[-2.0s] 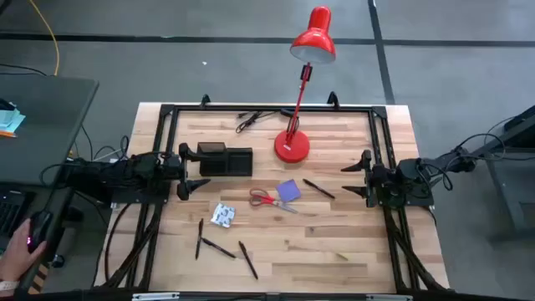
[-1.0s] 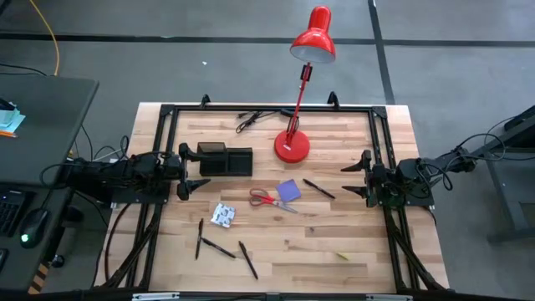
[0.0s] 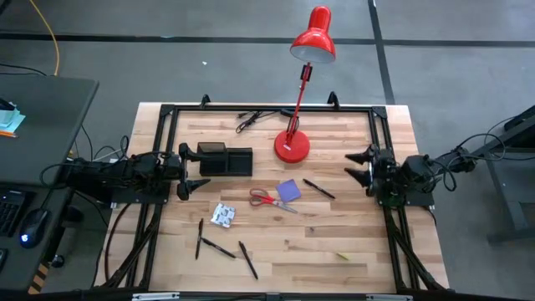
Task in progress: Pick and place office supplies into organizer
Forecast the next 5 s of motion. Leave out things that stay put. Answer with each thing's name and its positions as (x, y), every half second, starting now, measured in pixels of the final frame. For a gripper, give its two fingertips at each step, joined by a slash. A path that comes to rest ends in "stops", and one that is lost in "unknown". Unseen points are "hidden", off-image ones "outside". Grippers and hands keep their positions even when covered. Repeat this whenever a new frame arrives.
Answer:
robot's right gripper: (344, 168)/(344, 156) (343, 165)/(345, 153) (327, 188)/(326, 175) (304, 226)/(304, 211) (294, 232)/(301, 218) (299, 232)/(307, 219) (314, 229)/(325, 218) (326, 226)/(336, 217) (316, 231)/(325, 222) (310, 230)/(319, 220) (308, 232)/(317, 223)

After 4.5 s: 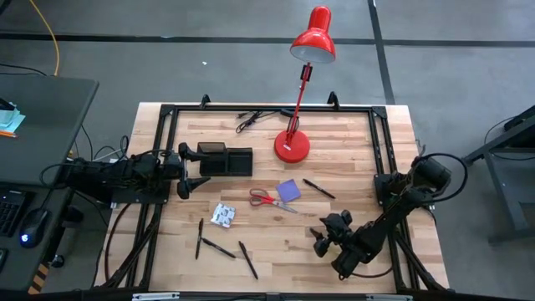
small dark paper clip: (312, 229) (312, 229) (312, 229) (312, 229) (312, 228) (306, 221) (286, 208) (266, 195) (254, 190) (239, 185) hidden
robot's left gripper: (209, 158)/(211, 178) (209, 158)/(211, 178) (209, 158)/(211, 178) (209, 158)/(211, 178) (209, 157)/(211, 178) (209, 157)/(211, 178) (207, 155)/(208, 175) (203, 154)/(206, 174) (203, 155)/(206, 174) (203, 153)/(205, 173) (200, 152)/(200, 172)
robot's right gripper: (310, 230)/(319, 220) (308, 232)/(317, 223) (308, 232)/(317, 222) (309, 229)/(315, 223) (313, 226)/(313, 226) (308, 220)/(308, 220) (286, 207)/(286, 207) (265, 195)/(265, 195) (253, 192)/(253, 192) (239, 187)/(239, 187) (217, 176)/(217, 176)

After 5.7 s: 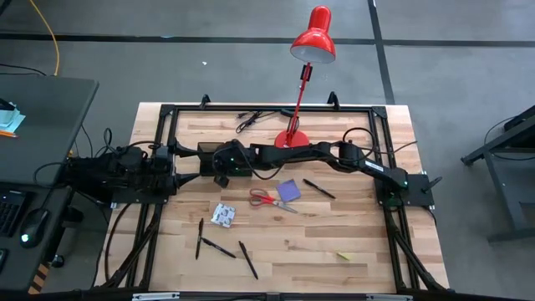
robot's right gripper: (214, 165)/(214, 164) (212, 167)/(215, 161) (219, 190)/(221, 183) (226, 225)/(227, 218) (233, 246)/(233, 238) (223, 221)/(224, 214) (234, 233)/(234, 224) (275, 232)/(275, 225) (281, 230)/(283, 225) (285, 236)/(286, 231) (290, 236)/(291, 230)

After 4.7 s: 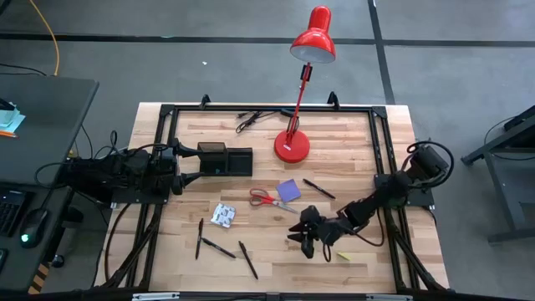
small pinkish paper clip: (287, 242) (287, 242) (287, 242) (287, 242) (287, 242) (287, 240) (279, 232) (264, 216) (248, 200) hidden hidden
robot's left gripper: (202, 153)/(204, 172) (202, 153)/(204, 173) (202, 153)/(204, 173) (202, 153)/(204, 173) (202, 153)/(204, 173) (202, 153)/(204, 173) (202, 153)/(204, 173) (202, 153)/(204, 173) (202, 153)/(204, 172) (200, 147)/(201, 167) (196, 144)/(197, 165)
robot's right gripper: (287, 237)/(289, 231) (289, 237)/(291, 230) (286, 240)/(289, 230) (285, 243)/(289, 232) (286, 242)/(289, 234) (286, 240)/(287, 238) (279, 232)/(279, 232) (265, 217)/(265, 217) (250, 201)/(250, 201) (235, 177)/(235, 177) (217, 171)/(217, 171)

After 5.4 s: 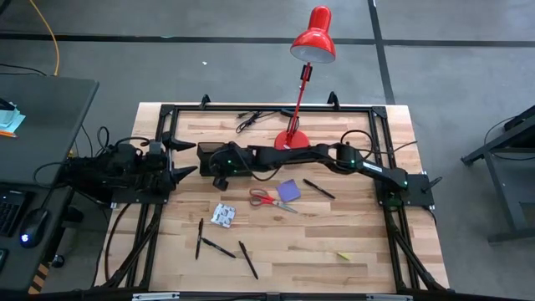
robot's right gripper: (212, 168)/(212, 168) (213, 165)/(216, 161) (213, 188)/(216, 180) (222, 230)/(223, 220) (245, 226)/(247, 217) (297, 220)/(301, 210) (305, 210)/(310, 202) (304, 207)/(309, 199) (311, 229)/(315, 221) (333, 251)/(337, 245) (338, 255)/(341, 250)

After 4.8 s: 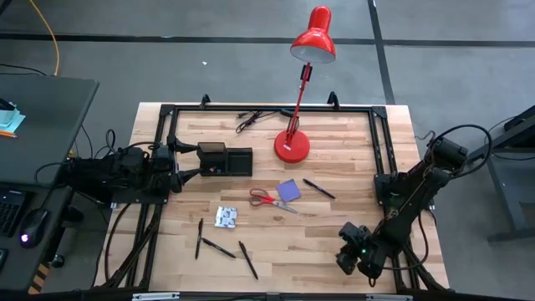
yellow paper clip: hidden hidden hidden hidden (319, 235) (291, 219) (271, 199) (239, 183) (220, 172) (212, 164) (209, 169)
robot's left gripper: (200, 148)/(203, 168) (200, 148)/(203, 168) (200, 148)/(203, 168) (200, 148)/(203, 168) (200, 148)/(203, 168) (200, 148)/(203, 168) (194, 141)/(196, 162) stops
robot's right gripper: (336, 256)/(340, 251) (338, 257)/(342, 252) (340, 261)/(344, 255) (342, 256)/(342, 256) (319, 238)/(319, 238) (289, 220)/(290, 220) (272, 199)/(273, 199) (240, 183)/(241, 182) (216, 170)/(217, 169) (213, 165)/(214, 164) (212, 169)/(214, 162)

